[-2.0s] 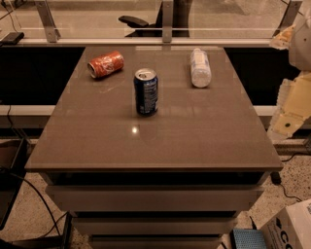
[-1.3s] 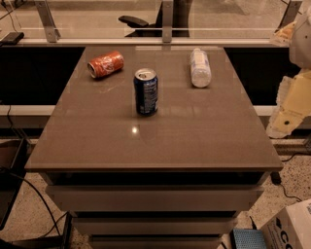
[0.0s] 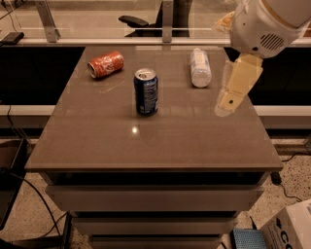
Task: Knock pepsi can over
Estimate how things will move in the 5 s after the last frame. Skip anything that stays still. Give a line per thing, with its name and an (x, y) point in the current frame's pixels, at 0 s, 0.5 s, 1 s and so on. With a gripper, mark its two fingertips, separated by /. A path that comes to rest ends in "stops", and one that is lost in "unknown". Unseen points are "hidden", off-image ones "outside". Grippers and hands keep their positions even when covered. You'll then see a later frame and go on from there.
robot gripper: (222, 112)/(216, 28) (205, 109)/(202, 30) (190, 107)/(187, 36) (182, 106)/(180, 39) (175, 107)/(173, 42) (167, 109)/(166, 47) (161, 111)/(160, 52) (157, 111)/(158, 55) (154, 111)/(155, 59) (150, 112)/(153, 62) (147, 114)/(151, 65)

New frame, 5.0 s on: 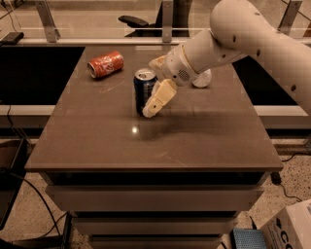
blue Pepsi can: (146, 92) (146, 92) (146, 92) (145, 93) (144, 93) (147, 90) (151, 86) (154, 84) (157, 83) (158, 82) (160, 82)
robot gripper: (147, 114)/(151, 65) (145, 116)/(149, 67) (143, 113)/(147, 71) (141, 108)/(145, 76) (138, 103)/(143, 80) (141, 100)/(145, 77) (144, 97)/(148, 73) (149, 95)/(151, 71) (152, 94)/(153, 70) (155, 94)/(155, 69) (157, 95)/(156, 70)

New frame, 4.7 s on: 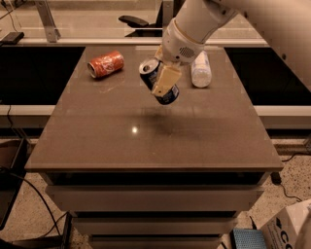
blue Pepsi can: (159, 82) (161, 83) (162, 84) (164, 86) (166, 88) (167, 90) (168, 92) (168, 94) (168, 96) (168, 99) (167, 100)
robot gripper: (155, 94)/(155, 69) (158, 95)/(157, 70) (161, 96)/(159, 71) (163, 98)/(161, 72) (164, 100)/(163, 74) (165, 102)/(164, 76) (166, 103)/(164, 78) (166, 105)/(165, 80) (166, 108)/(164, 83) (166, 111)/(164, 85) (164, 112)/(163, 86)

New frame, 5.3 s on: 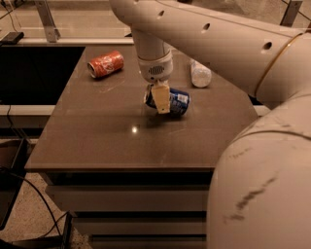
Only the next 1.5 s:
blue Pepsi can: (167, 101) (167, 101) (163, 102) (160, 103)
robot gripper: (164, 112)/(162, 87) (165, 116)/(162, 83) (165, 121)/(162, 77) (165, 123)/(161, 74)

